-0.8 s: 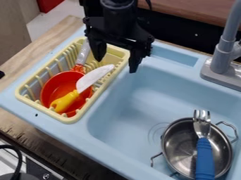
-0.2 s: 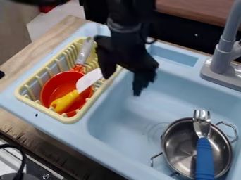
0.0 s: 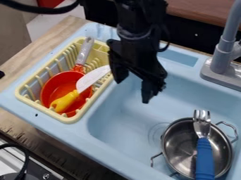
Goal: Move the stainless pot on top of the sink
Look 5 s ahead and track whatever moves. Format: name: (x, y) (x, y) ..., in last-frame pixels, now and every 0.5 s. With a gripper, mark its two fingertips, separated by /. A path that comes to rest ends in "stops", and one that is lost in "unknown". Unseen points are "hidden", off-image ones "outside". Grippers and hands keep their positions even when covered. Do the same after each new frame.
stainless steel pot: (197, 149) (197, 149) (197, 149) (197, 149) (197, 149) (190, 151) (183, 148) (178, 142) (175, 131) (167, 106) (154, 80)
blue-handled fork: (204, 150) (204, 150) (204, 150) (204, 150) (204, 150) (196, 149) (191, 147) (189, 143) (187, 133) (181, 107) (167, 76)
black robot gripper: (118, 83)/(145, 103) (139, 101)/(163, 124) (151, 109)/(175, 134) (152, 118)/(174, 144) (157, 130)/(175, 149) (159, 137)/(167, 144) (156, 134)/(162, 139) (152, 128)/(158, 133) (146, 115)/(153, 120) (136, 101)/(142, 104) (122, 78)/(128, 80)

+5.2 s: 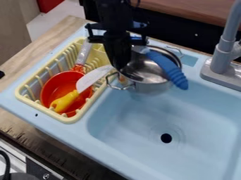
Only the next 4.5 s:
stainless steel pot: (148, 70) (149, 54) (156, 47) (167, 52) (171, 52) stops
blue-handled fork: (160, 64) (160, 48) (166, 41) (178, 46) (182, 47) stops
black robot gripper: (116, 68)/(122, 69) (119, 54)/(125, 54) (127, 48)/(132, 49) (137, 52)/(143, 53) (141, 53)/(147, 54) (141, 54)/(149, 54) (134, 48)/(151, 48) (124, 40)/(153, 42) (113, 36)/(144, 40) (84, 42)/(113, 49)

